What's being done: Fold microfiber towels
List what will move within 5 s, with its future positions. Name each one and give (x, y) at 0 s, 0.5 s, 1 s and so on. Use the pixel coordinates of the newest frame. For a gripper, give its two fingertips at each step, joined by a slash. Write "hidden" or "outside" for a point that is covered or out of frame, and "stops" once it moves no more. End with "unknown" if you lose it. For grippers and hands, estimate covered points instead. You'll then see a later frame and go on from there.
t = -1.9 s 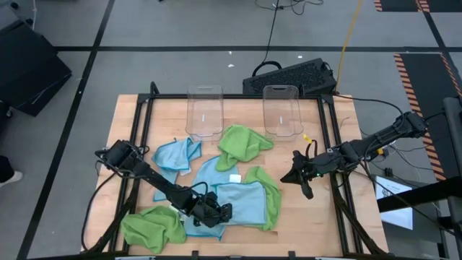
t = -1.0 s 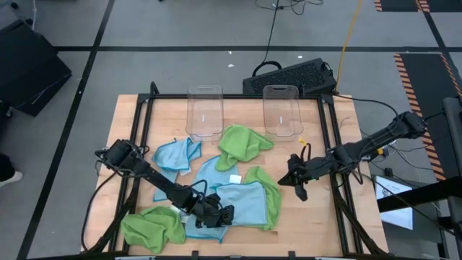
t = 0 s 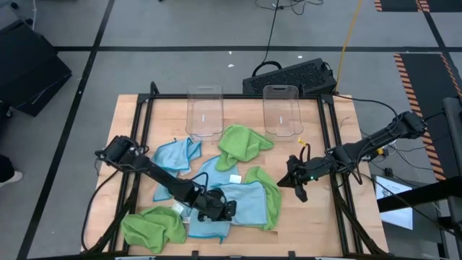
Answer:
blue microfiber towel: (241, 204) (241, 204) (241, 204) (241, 204) (241, 204) (241, 204) (242, 203) (244, 202) (250, 200) (253, 200) (254, 201)
robot's left gripper: (230, 220)/(231, 220) (227, 218)/(231, 218) (227, 220)/(233, 219) (228, 221)/(233, 220) (227, 221)/(233, 220) (228, 218)/(234, 216) (229, 216)/(231, 216) (237, 210)/(237, 210) (250, 197)/(250, 197) (250, 205)/(250, 205) (253, 209)/(253, 209)
robot's right gripper: (277, 185)/(277, 185) (278, 187)/(278, 187) (278, 187)/(278, 187) (279, 188)/(279, 188) (279, 188)/(279, 188) (281, 190)/(281, 190) (280, 191)/(280, 191) (280, 191)/(280, 191) (280, 191)/(280, 191) (279, 190)/(279, 190) (261, 200)/(261, 200)

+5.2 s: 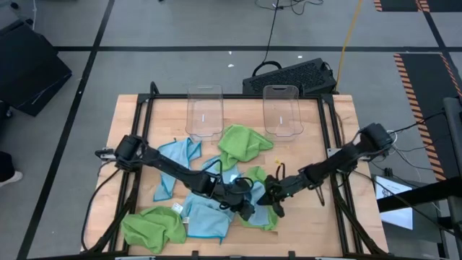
blue microfiber towel: (254, 201) (254, 202) (254, 203) (255, 205) (258, 209) stops
robot's left gripper: (253, 212)/(254, 212) (256, 209)/(257, 209) (260, 213)/(260, 213) (261, 220)/(261, 220) (259, 227)/(259, 227) (261, 226)/(261, 227) (263, 222)/(263, 223) (263, 218)/(266, 222) (261, 207)/(264, 209) (242, 172)/(245, 176) (239, 179)/(240, 191)
robot's right gripper: (257, 204)/(257, 204) (261, 202)/(261, 202) (269, 191)/(269, 191) (269, 192)/(269, 192) (271, 204)/(271, 204) (272, 206)/(272, 206) (274, 202)/(274, 202) (274, 203)/(274, 203) (282, 197)/(283, 196) (273, 202)/(273, 197) (272, 210)/(272, 202)

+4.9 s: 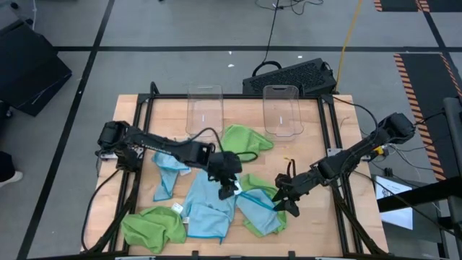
robot's left gripper: (236, 180)/(237, 189) (238, 189)/(239, 202) (242, 192)/(241, 201) (243, 198)/(242, 200) (243, 201)/(242, 201) (243, 200)/(243, 201) (246, 197)/(246, 198) (250, 192)/(250, 192) (251, 191)/(251, 191) (256, 186)/(256, 186) (256, 185)/(256, 186)
robot's right gripper: (273, 210)/(272, 202) (273, 212)/(273, 204) (274, 212)/(273, 204) (274, 212)/(272, 203) (276, 216)/(273, 206) (276, 219)/(274, 214) (277, 218)/(276, 218) (281, 224)/(281, 224) (279, 226)/(278, 225) (276, 226)/(275, 225) (284, 224)/(285, 218)

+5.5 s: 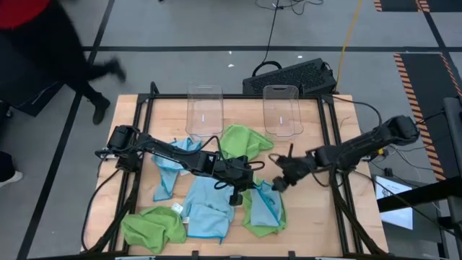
robot's left gripper: (256, 186)/(255, 188) (255, 186)/(255, 187) (256, 185)/(256, 186) (259, 180)/(259, 182) (259, 183)/(258, 185) (259, 178)/(259, 183) (253, 182)/(258, 193) (237, 189)/(243, 195) (234, 198)/(241, 201) (235, 198)/(245, 201) (241, 183)/(251, 187)
robot's right gripper: (271, 190)/(277, 186) (261, 191)/(265, 187) (258, 193)/(258, 193) (255, 193)/(255, 193) (263, 190)/(266, 186) (275, 182)/(278, 177) (284, 184)/(287, 178) (284, 183)/(287, 178) (286, 184)/(289, 179) (287, 185)/(290, 180) (286, 190)/(290, 186)

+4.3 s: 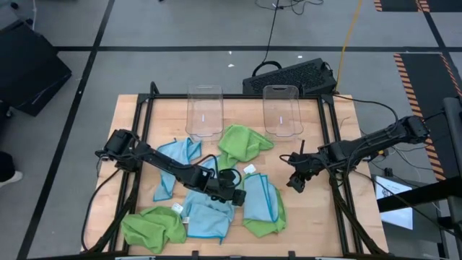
robot's left gripper: (235, 199)/(244, 201) (237, 185)/(248, 189) (241, 187)/(250, 191) (240, 193)/(248, 197) (242, 190)/(250, 195) (241, 190)/(251, 193) (242, 188)/(251, 193) (243, 185)/(250, 192) (244, 186)/(251, 192) (242, 192)/(251, 195) (241, 203)/(252, 207)
robot's right gripper: (287, 185)/(290, 180) (287, 187)/(290, 182) (279, 191)/(283, 189) (274, 189)/(277, 189) (278, 199)/(280, 197) (289, 212)/(289, 208) (281, 200)/(282, 198) (271, 188)/(273, 188) (272, 188)/(273, 188) (272, 189)/(273, 188) (274, 192)/(275, 192)

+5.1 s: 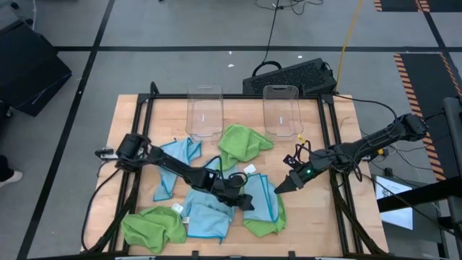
blue microfiber towel: (260, 198) (260, 198) (260, 198) (262, 197) (263, 195) (265, 190) (266, 187) (267, 185) (273, 175) (281, 152) (286, 137)
green microfiber towel: (263, 207) (263, 207) (264, 207) (264, 206) (265, 205) (264, 200) (264, 197) stops
robot's left gripper: (242, 206)/(253, 209) (243, 214)/(253, 218) (246, 213)/(253, 217) (253, 213)/(255, 215) (253, 209)/(258, 211) (256, 196)/(259, 196) (260, 191)/(261, 191) (264, 189)/(264, 189) (268, 177)/(268, 178) (279, 150)/(279, 150) (282, 133)/(282, 133)
robot's right gripper: (274, 192)/(275, 192) (275, 194)/(275, 193) (277, 196)/(277, 195) (277, 196)/(277, 195) (276, 196)/(276, 195) (278, 197)/(277, 196) (286, 192)/(283, 191) (287, 184)/(283, 182) (276, 161)/(275, 161) (289, 152)/(285, 147) (295, 155)/(294, 140)

